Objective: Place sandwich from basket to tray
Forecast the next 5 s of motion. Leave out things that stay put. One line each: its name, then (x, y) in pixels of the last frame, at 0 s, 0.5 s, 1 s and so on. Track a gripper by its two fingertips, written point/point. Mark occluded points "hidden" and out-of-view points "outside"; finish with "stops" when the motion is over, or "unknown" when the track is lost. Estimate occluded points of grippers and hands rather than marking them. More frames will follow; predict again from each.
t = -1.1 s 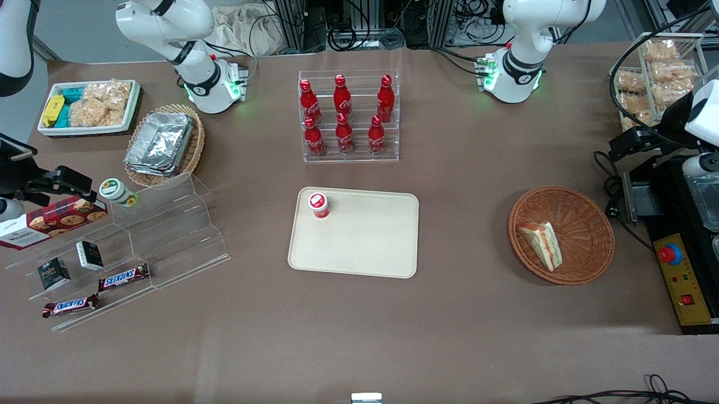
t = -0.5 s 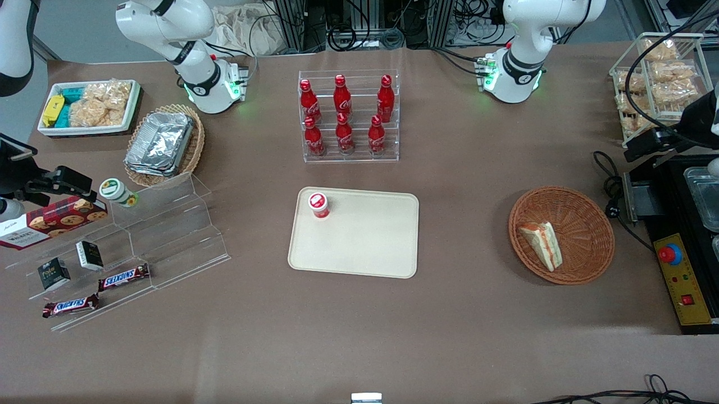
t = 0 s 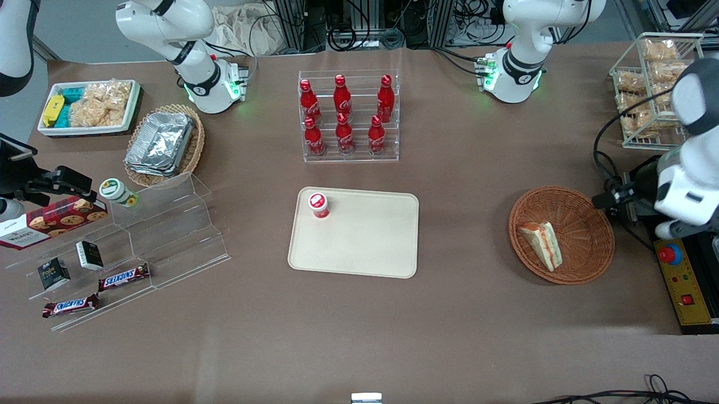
wrapped triangular sandwich: (541, 244) (541, 244) (541, 244) (541, 244) (562, 227) (559, 193) (501, 172) (436, 189) hidden hidden (390, 242)
right gripper: (641, 212)/(661, 210) (585, 239)/(605, 235) (559, 244)/(577, 240) (538, 247)/(554, 241) (559, 229)/(575, 224) (555, 196)/(574, 190) (495, 175)/(514, 169) (417, 204)/(433, 199) (388, 237)/(402, 233) (384, 243)/(399, 239) (419, 243)/(440, 237)

